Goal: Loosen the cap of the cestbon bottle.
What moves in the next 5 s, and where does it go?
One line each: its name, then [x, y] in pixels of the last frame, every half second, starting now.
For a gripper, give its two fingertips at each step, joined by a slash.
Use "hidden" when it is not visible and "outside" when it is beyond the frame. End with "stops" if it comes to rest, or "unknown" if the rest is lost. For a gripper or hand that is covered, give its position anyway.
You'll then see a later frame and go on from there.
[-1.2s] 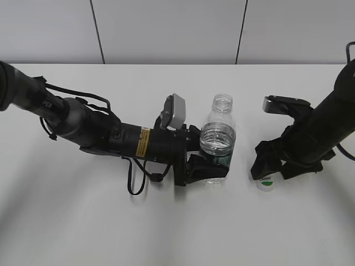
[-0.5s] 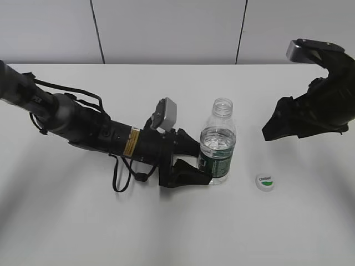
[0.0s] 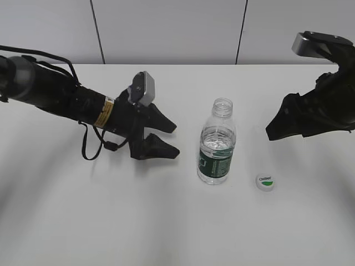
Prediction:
robot's left gripper: [183, 133]/[184, 156] [152, 98]/[164, 116] [118, 103]/[138, 119] [93, 114]/[122, 121] [72, 90]/[107, 96] outside/[14, 115] outside outside stops
robot's right gripper: [268, 136]/[295, 134] [274, 128]/[302, 126] [294, 128]/[325, 126] [321, 136]/[353, 132] [354, 185]/outside outside outside stops

